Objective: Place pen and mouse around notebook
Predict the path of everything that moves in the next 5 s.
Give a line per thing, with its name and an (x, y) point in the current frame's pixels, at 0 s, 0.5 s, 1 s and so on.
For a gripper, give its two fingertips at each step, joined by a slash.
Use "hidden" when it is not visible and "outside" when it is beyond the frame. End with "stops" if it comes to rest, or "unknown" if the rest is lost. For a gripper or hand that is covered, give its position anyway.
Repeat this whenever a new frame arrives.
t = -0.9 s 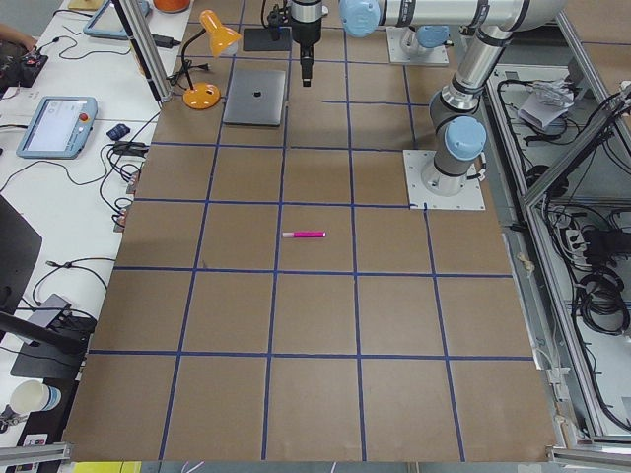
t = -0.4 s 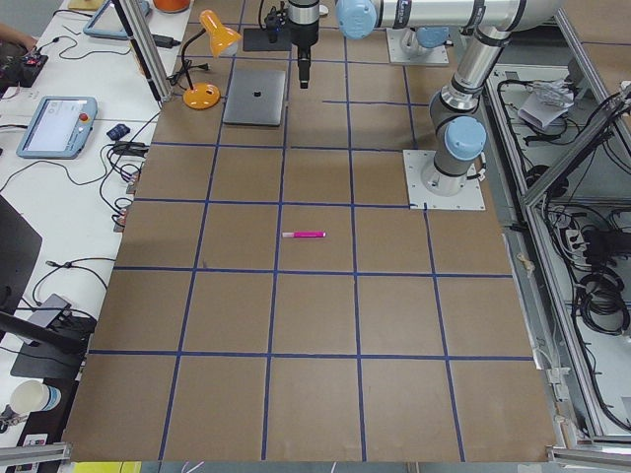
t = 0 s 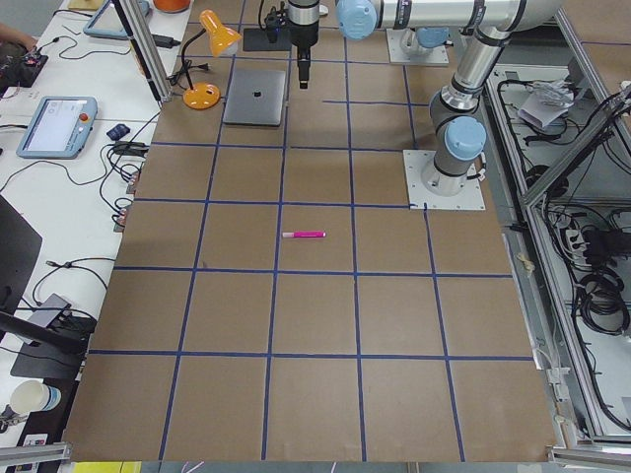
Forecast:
pink pen: (304, 235) (304, 235) (304, 235) (304, 235) (304, 235) (304, 235) (304, 235) (304, 234) (303, 234) (303, 233) (298, 213)
white computer mouse: (315, 10) (315, 10) (315, 10) (315, 10) (315, 10) (315, 10) (315, 10) (315, 10) (310, 7) (306, 3) (295, 10)
robot's left gripper: (304, 89)/(304, 69) (309, 89)/(309, 70) (307, 95)/(307, 75) (303, 126)/(299, 104) (302, 167)/(298, 143) (302, 219)/(300, 194) (302, 237)/(300, 213) (305, 242)/(302, 219) (303, 242)/(301, 227) (302, 237)/(302, 233) (295, 228)/(294, 223)
robot's right gripper: outside outside outside outside (318, 0)/outside (314, 12)/(313, 2) (315, 17)/(314, 7) (316, 18)/(315, 9) (315, 17)/(315, 11) (310, 12)/(310, 5) (286, 17)/(286, 9)

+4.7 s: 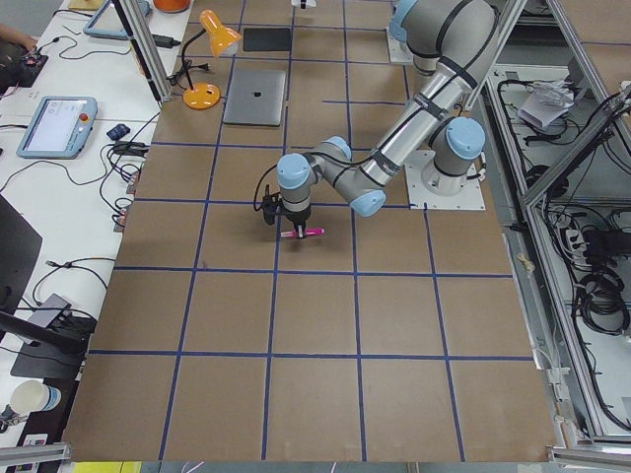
pink pen: (303, 233) (296, 200) (289, 167) (286, 140) (293, 123) (299, 106) (300, 99) stops
white computer mouse: (304, 2) (290, 14) (276, 27) (267, 35) (267, 35) (267, 35) (267, 35) (267, 35) (267, 35) hidden hidden
robot's left gripper: (301, 236)/(301, 232) (290, 214)/(289, 210) (283, 169)/(281, 166) (289, 138)/(286, 136) (298, 118)/(295, 117) (303, 108)/(299, 107) (301, 100)/(297, 98) (305, 99)/(295, 96) (299, 106)/(280, 95) (290, 110)/(276, 95) (284, 115)/(279, 96)
robot's right gripper: (303, 11)/(303, 4) (276, 23)/(277, 15) (266, 37)/(266, 29) (268, 43)/(269, 35) (267, 39)/(268, 28) (272, 7)/outside outside outside outside outside outside

